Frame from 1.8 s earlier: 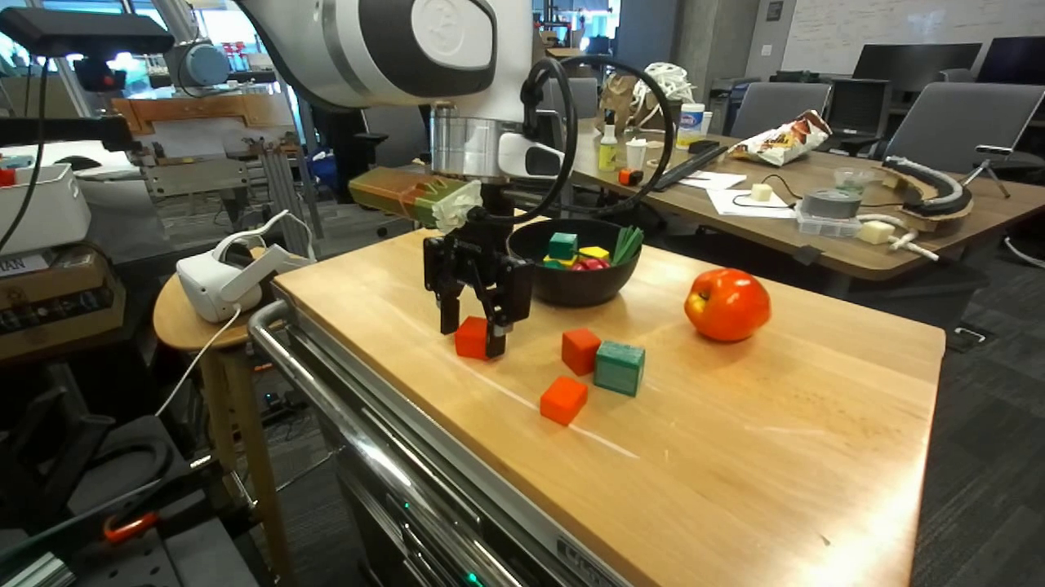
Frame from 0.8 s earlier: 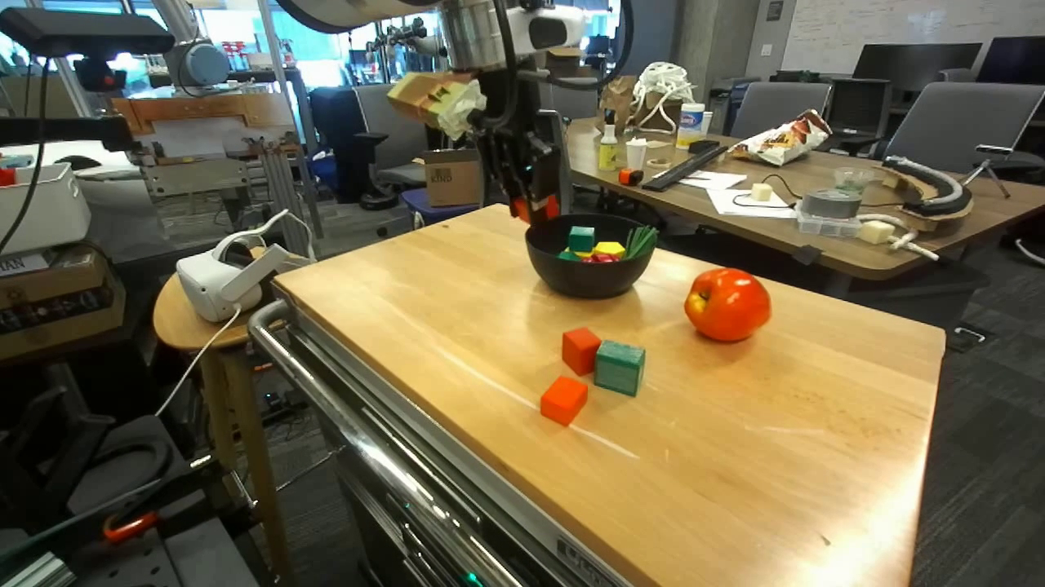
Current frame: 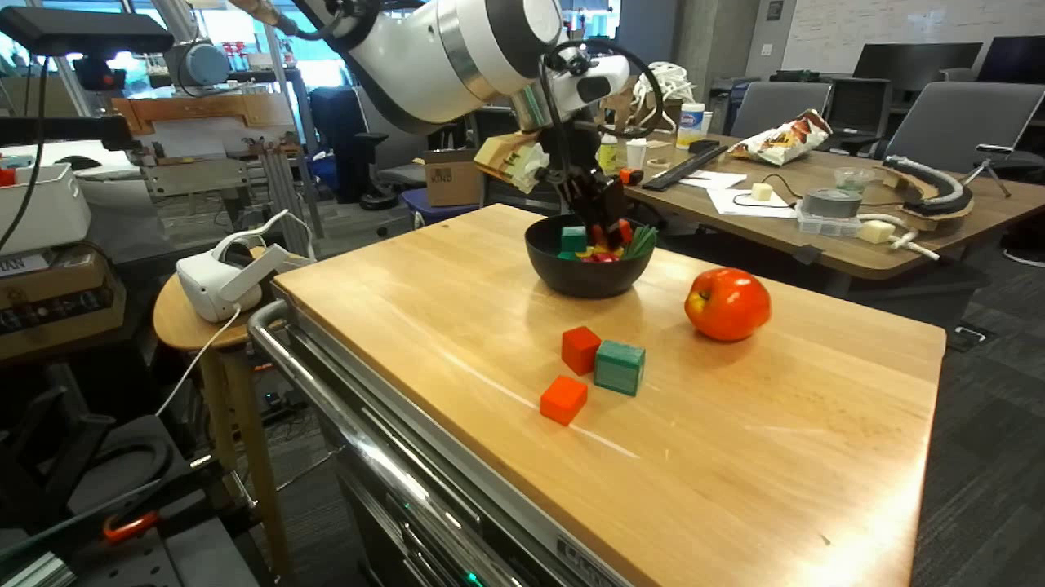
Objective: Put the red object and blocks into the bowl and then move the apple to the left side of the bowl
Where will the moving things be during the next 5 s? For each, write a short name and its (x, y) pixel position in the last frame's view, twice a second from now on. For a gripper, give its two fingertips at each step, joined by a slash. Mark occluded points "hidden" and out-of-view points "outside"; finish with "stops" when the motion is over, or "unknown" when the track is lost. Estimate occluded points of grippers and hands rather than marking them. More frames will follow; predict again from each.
red cube block: (581, 351) (581, 351) (581, 351) (581, 351) (581, 351) (581, 351) (583, 348) (586, 341) (590, 334) (600, 280) (603, 204)
orange-red block: (563, 400) (563, 400) (563, 400) (563, 400) (563, 400) (563, 400) (565, 394) (568, 379) (572, 365) stops
gripper: (615, 245)/(597, 237) (615, 221)/(578, 205) (583, 235)/(528, 212) (578, 261)/(520, 233) (597, 316)/(555, 282) (580, 370)/(549, 327) (581, 388)/(560, 343) (591, 370)/(573, 332) (592, 358)/(582, 339) (599, 349)/(591, 335) (606, 204)/(601, 190)

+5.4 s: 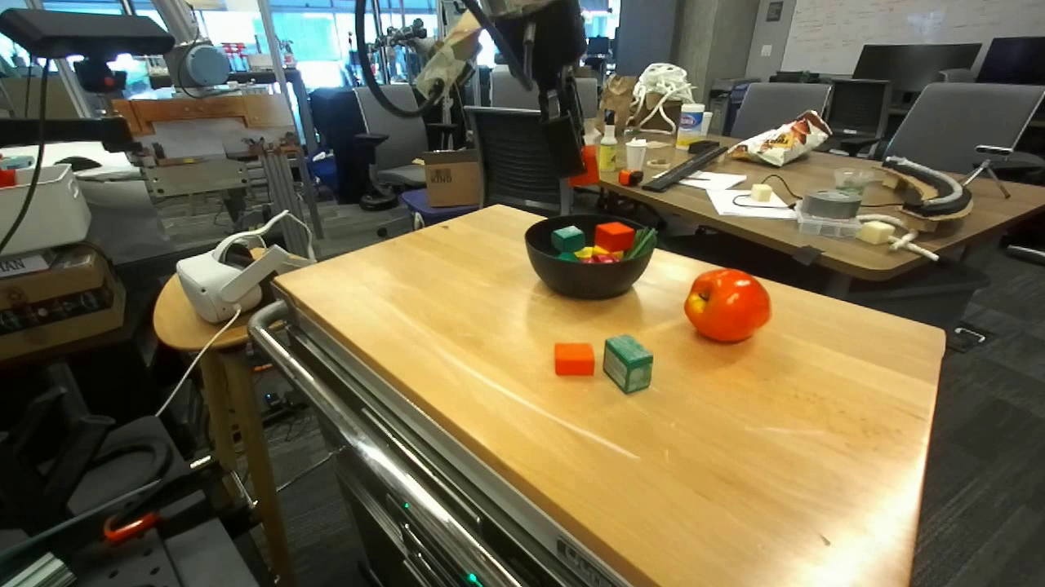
red cube block: (580, 166) (586, 227) (595, 237) (605, 242) (612, 246) stops
green block: (627, 362) (627, 362) (627, 362) (627, 362) (627, 362) (629, 362) (624, 273) (563, 176) (557, 222) hidden hidden
gripper: (582, 188)/(582, 173) (587, 254)/(588, 239) (612, 250)/(615, 219) (655, 295)/(661, 255) (621, 375)/(641, 329) (625, 386)/(640, 358) (649, 329)/(655, 313) (583, 180)/(583, 167) (561, 250)/(561, 239) (593, 228)/(584, 202) (587, 250)/(556, 217)

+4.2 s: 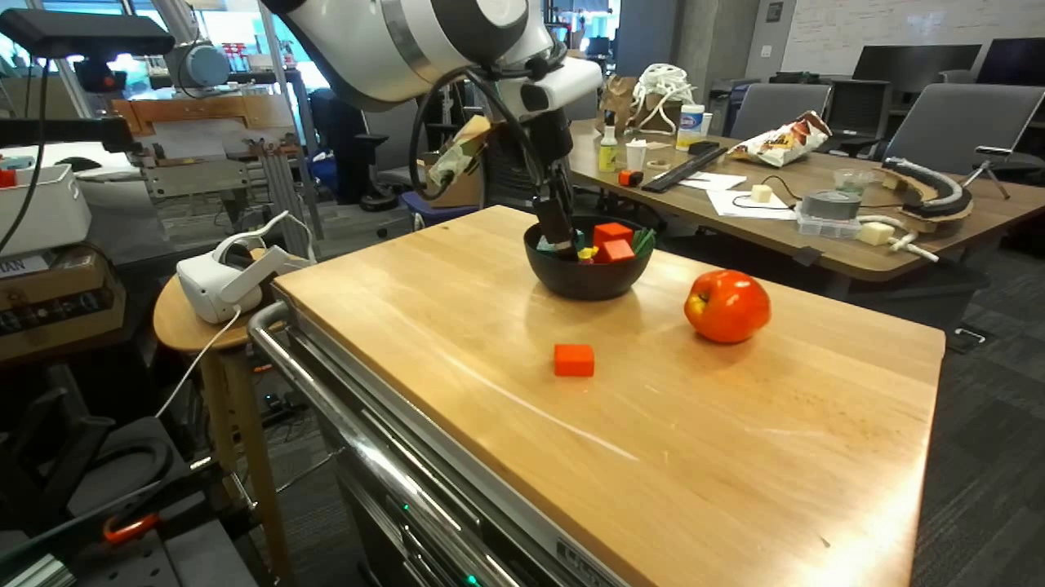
orange-red block: (573, 359) (573, 359) (573, 359) (573, 359) (573, 359) (573, 359) (574, 335) (576, 264) hidden hidden hidden
gripper: (571, 262)/(571, 243) (606, 205)/(585, 178) (575, 290)/(542, 247) (568, 314)/(540, 270) (587, 356)/(570, 318) (587, 379)/(573, 338) (578, 369)/(574, 350) (582, 242)/(576, 227) (553, 193)/(546, 181) (575, 208)/(559, 186) (660, 186)/(617, 167)

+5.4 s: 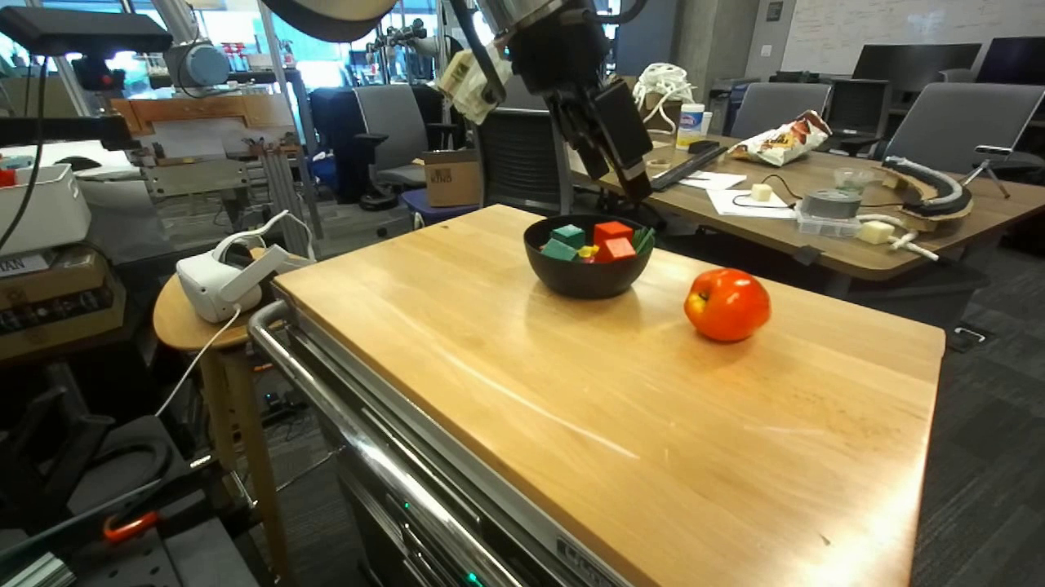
red apple: (727, 305) (727, 305) (727, 305) (727, 305) (730, 302) (733, 298) (725, 289) (636, 244) (547, 198) (486, 183) (483, 219)
gripper: (641, 198)/(601, 179) (711, 183)/(653, 176) (748, 218)/(685, 196) (788, 274)/(721, 246) (793, 307)/(727, 277) (782, 338)/(720, 305) (779, 300)/(723, 275) (712, 127)/(663, 123) (558, 129)/(525, 127) (508, 182)/(478, 180) (504, 226)/(475, 223)

